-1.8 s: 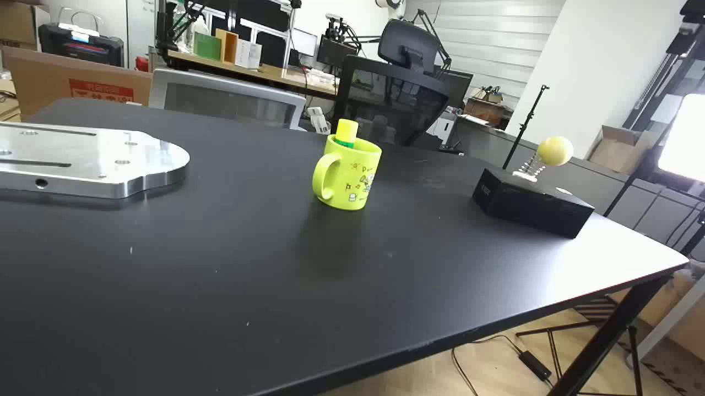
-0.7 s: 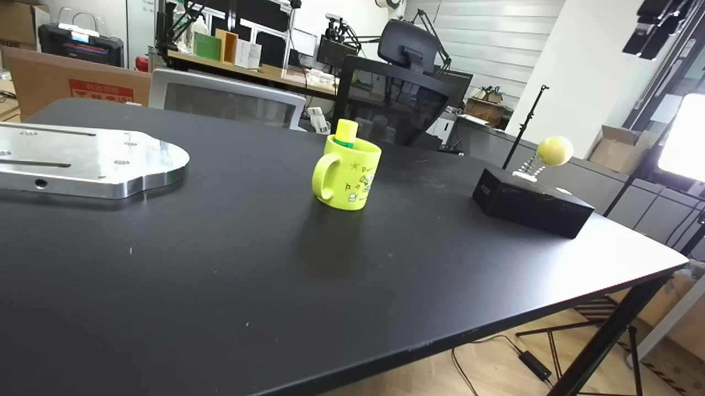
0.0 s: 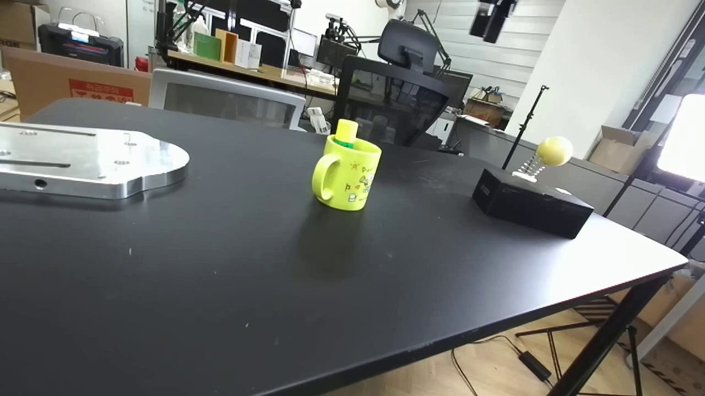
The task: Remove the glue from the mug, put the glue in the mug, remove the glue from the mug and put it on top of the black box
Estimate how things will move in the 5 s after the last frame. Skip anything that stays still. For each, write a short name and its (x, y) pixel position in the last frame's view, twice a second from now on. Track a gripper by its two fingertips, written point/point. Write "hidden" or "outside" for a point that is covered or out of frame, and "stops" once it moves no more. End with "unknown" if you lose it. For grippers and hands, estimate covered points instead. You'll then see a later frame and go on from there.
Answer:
yellow and green glue stick: (342, 161) (342, 161) (342, 161) (342, 161) (342, 161) (342, 161) (342, 161) (341, 161) (340, 157) (340, 125) (365, 71)
gripper: (486, 40)/(474, 35) (458, 36)/(443, 27) (449, 43)/(431, 35) (410, 50)/(384, 41) (371, 64)/(340, 56) (347, 99)/(314, 95) (348, 118)/(315, 114) (356, 130)/(330, 129) (354, 137)/(342, 136) (352, 103)/(342, 99) (381, 40)/(374, 33)

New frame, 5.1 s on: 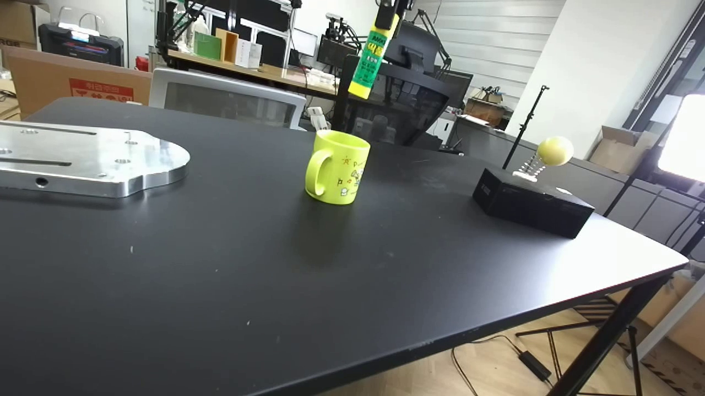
yellow and green glue stick: (372, 56) (372, 60) (353, 61) (298, 55) (270, 58) (259, 59) (257, 82) (257, 125) (258, 138) (259, 146) (259, 146)
gripper: (387, 35)/(381, 28) (389, 39)/(383, 33) (369, 40)/(363, 36) (308, 28)/(302, 25) (269, 32)/(266, 31) (267, 34)/(264, 32) (263, 63)/(260, 64) (263, 104)/(260, 107) (265, 117)/(261, 121) (265, 119)/(261, 125) (259, 65)/(249, 70)

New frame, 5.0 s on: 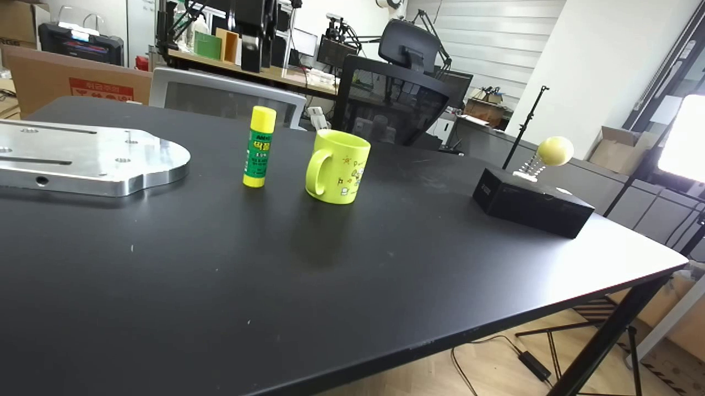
yellow and green glue stick: (259, 146) (259, 146) (259, 146) (259, 146) (259, 146) (259, 146) (258, 146) (254, 146) (246, 138) (246, 104) (250, 67)
gripper: (259, 65)/(249, 70) outside outside (292, 13)/outside (287, 76)/(227, 61) (283, 103)/(222, 89) (278, 120)/(220, 108) (261, 127)/(234, 122) (256, 125)/(234, 120) (257, 83)/(235, 75) (256, 40)/(234, 29)

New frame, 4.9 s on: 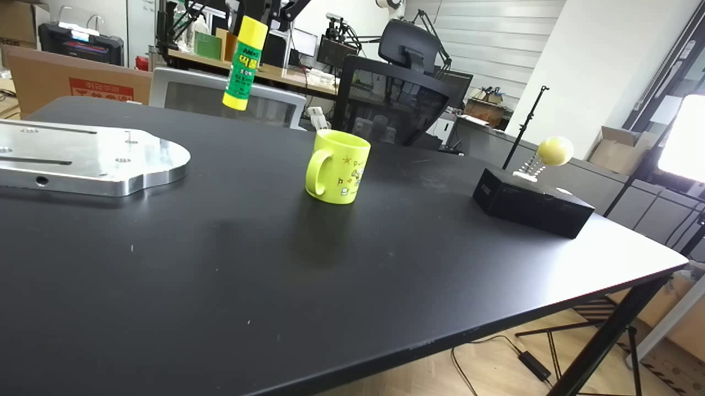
yellow and green glue stick: (245, 64) (264, 74) (294, 80) (355, 81) (416, 82) (421, 85) (415, 86) (403, 85) (397, 88) (379, 101) (356, 124)
gripper: (256, 44)/(233, 34) (276, 56)/(255, 47) (307, 62)/(288, 52) (370, 64)/(352, 55) (425, 61)/(409, 56) (434, 67)/(420, 62) (421, 66)/(407, 61) (407, 63)/(395, 59) (405, 67)/(393, 63) (383, 76)/(371, 73) (359, 104)/(346, 101)

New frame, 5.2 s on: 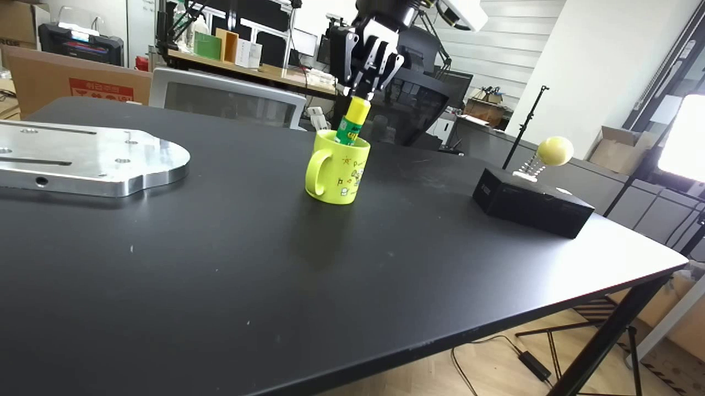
yellow and green glue stick: (347, 135) (333, 156) (332, 157) (332, 157) (332, 157) (332, 157) (332, 157) (332, 157) (332, 157) (332, 157) (324, 154)
gripper: (352, 114)/(339, 113) (354, 111)/(327, 107) (367, 82)/(329, 73) (379, 80)/(351, 80) (358, 95)/(334, 100) (341, 123)/(320, 131) (320, 130)/(307, 132) (320, 124)/(313, 125) (334, 122)/(315, 126) (352, 127)/(332, 132) (332, 126)/(322, 128)

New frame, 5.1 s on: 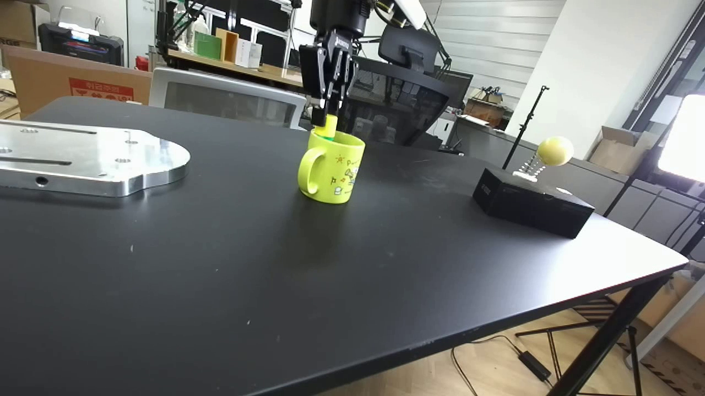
yellow and green glue stick: (322, 153) (326, 119) (376, 111) (430, 104) (482, 102) (509, 120) (512, 123) (517, 132) (522, 141) (525, 149) (522, 154)
gripper: (327, 125)/(317, 125) (331, 94)/(321, 92) (377, 33)/(366, 28) (442, 46)/(433, 42) (499, 85)/(489, 81) (526, 103)/(515, 99) (526, 104)/(515, 100) (530, 110)/(519, 106) (534, 121)/(523, 119) (538, 131)/(528, 129) (535, 135)/(525, 133)

